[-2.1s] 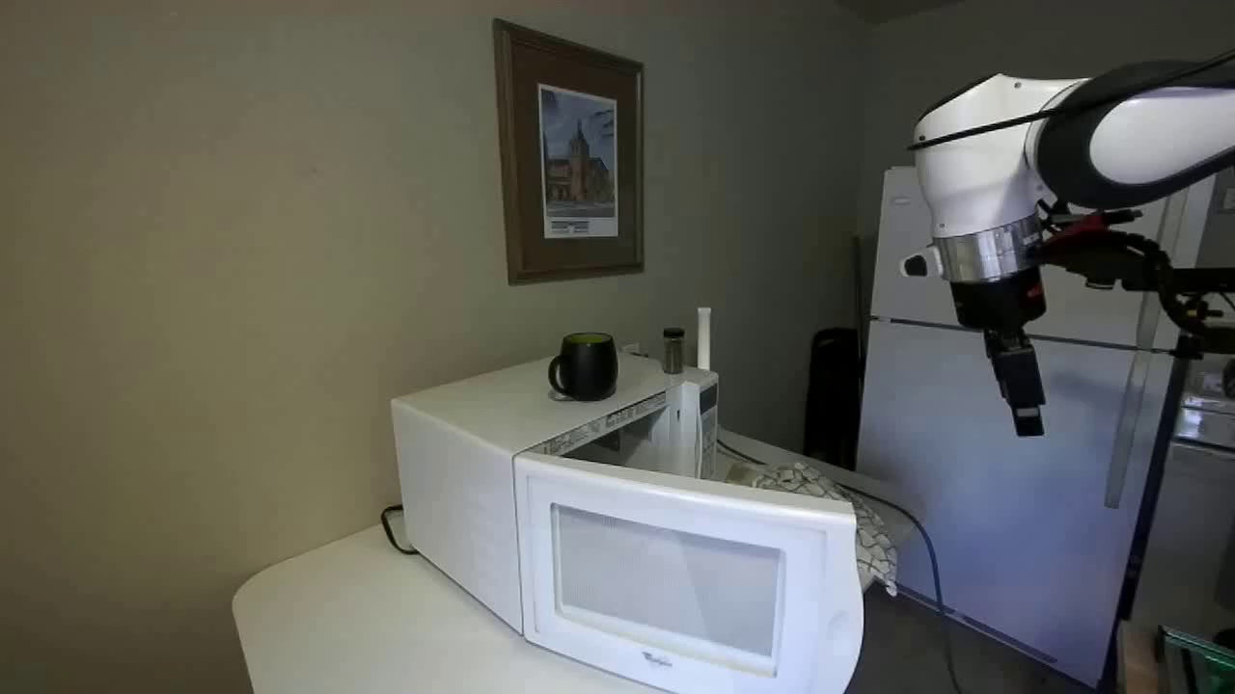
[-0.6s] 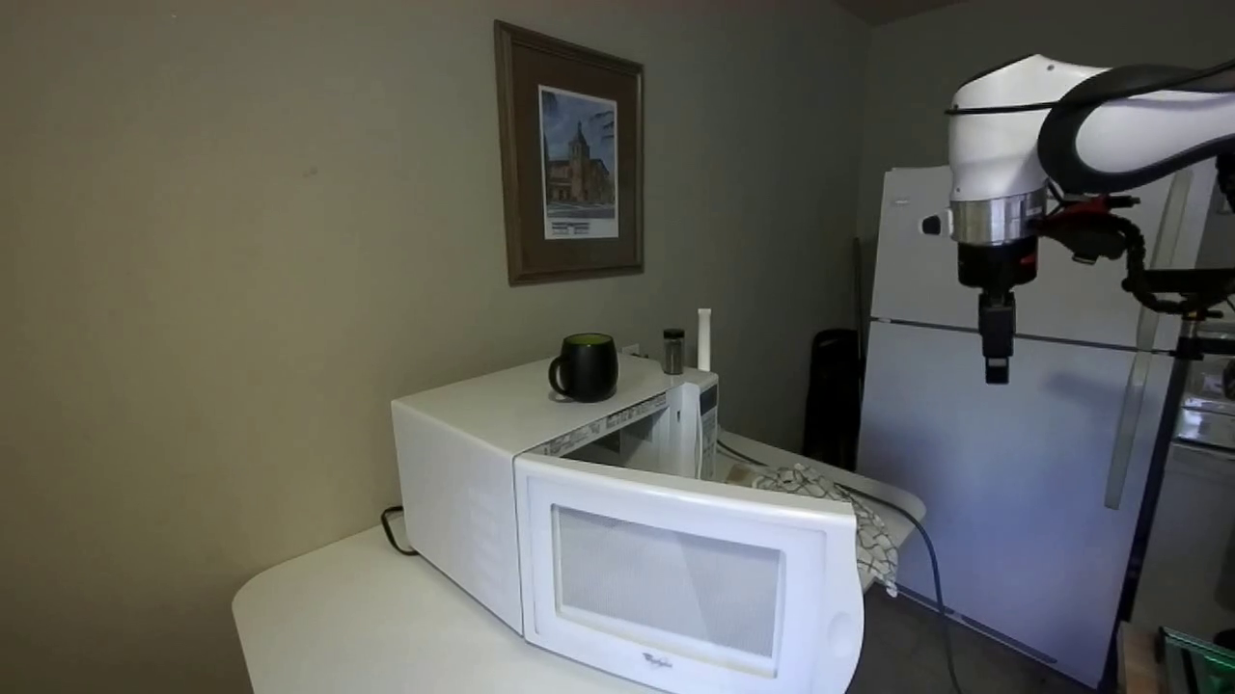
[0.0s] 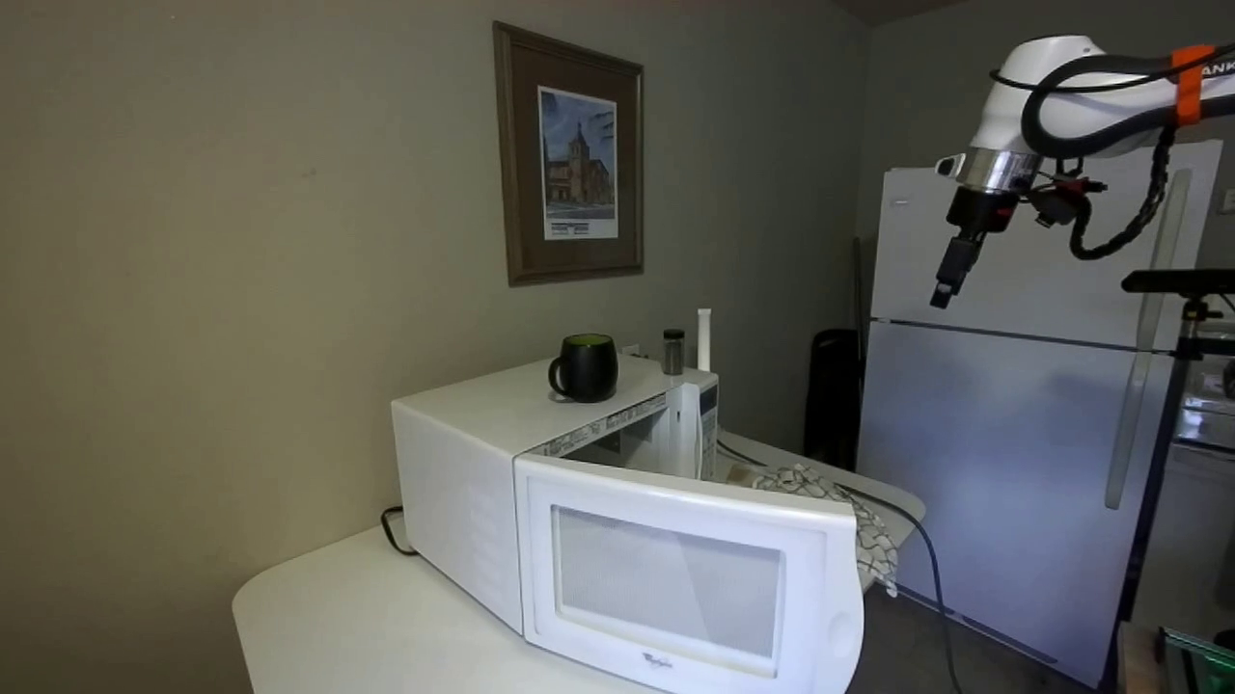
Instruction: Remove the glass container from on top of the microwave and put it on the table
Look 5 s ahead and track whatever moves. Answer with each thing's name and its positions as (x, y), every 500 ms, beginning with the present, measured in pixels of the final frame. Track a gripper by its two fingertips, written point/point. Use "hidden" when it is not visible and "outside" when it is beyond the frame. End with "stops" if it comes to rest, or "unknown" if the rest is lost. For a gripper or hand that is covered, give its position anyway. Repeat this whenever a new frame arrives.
gripper: (950, 292)/(939, 306) (945, 293)/(935, 307) (911, 279)/(896, 289) (839, 271)/(819, 278) (809, 257)/(787, 261) (807, 257)/(786, 261) (776, 291)/(756, 296) (721, 312)/(703, 317) (702, 311)/(685, 319) (691, 323)/(674, 332) (686, 332)/(671, 340)

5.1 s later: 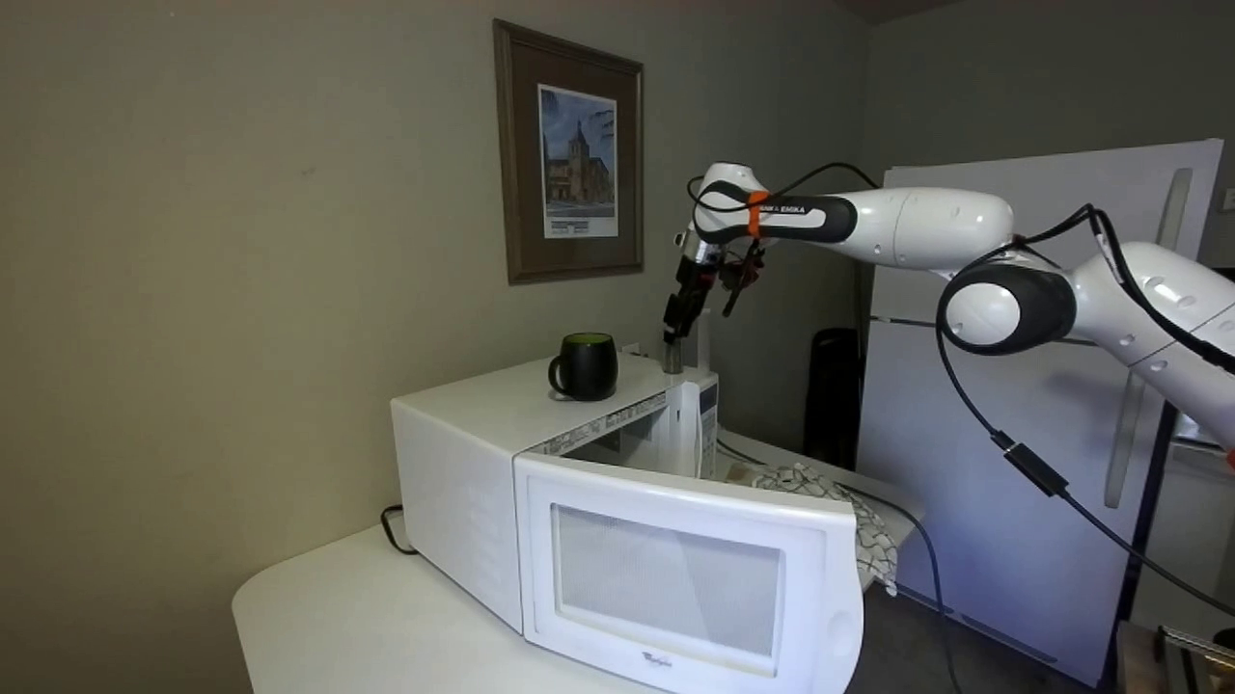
small glass jar with black lid: (673, 351) (672, 349) (689, 322) (749, 297) (779, 325) (795, 347) (784, 368) (788, 405) (812, 431) stops
gripper: (685, 334)/(671, 342) (681, 341)/(672, 346) (698, 305)/(689, 309) (761, 287)/(751, 290) (804, 332)/(792, 333) (807, 337)/(796, 337) (788, 363)/(775, 365) (799, 398)/(784, 401) (827, 427)/(810, 429) stops

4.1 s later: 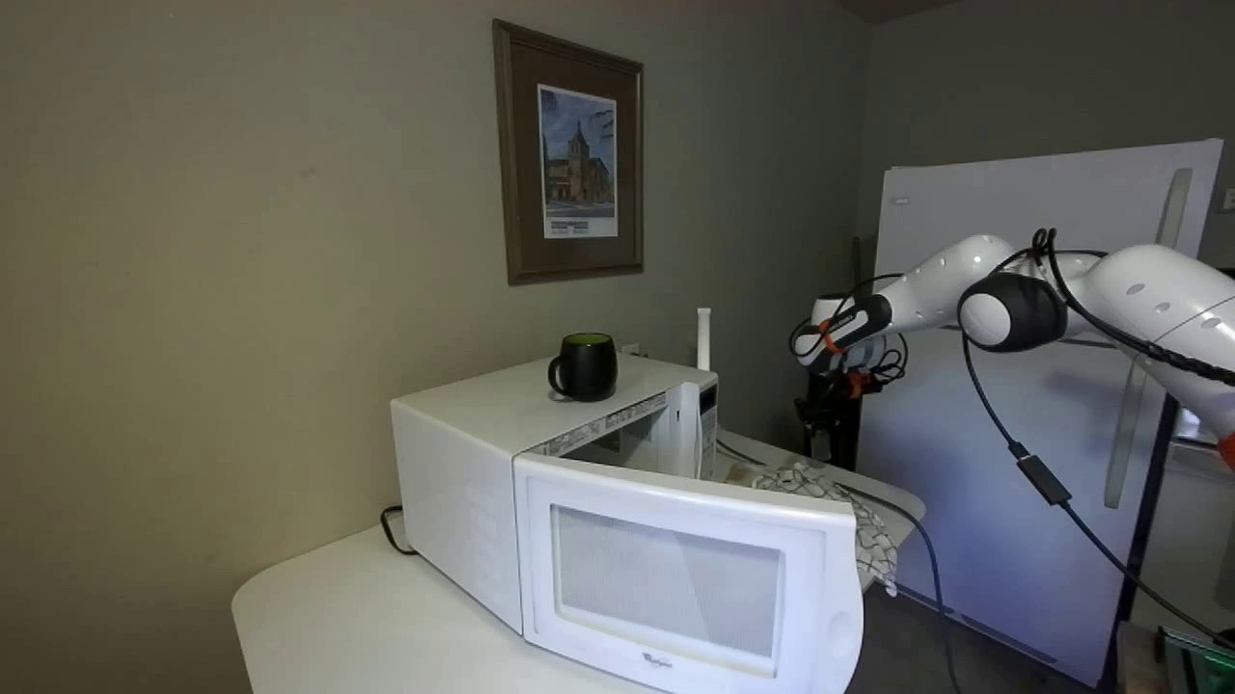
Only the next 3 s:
gripper: (831, 431)/(813, 434) (831, 435)/(813, 438) (827, 434)/(809, 436) (813, 430)/(796, 431) (811, 439)/(793, 440) (813, 445)/(789, 446) (822, 422)/(788, 422)

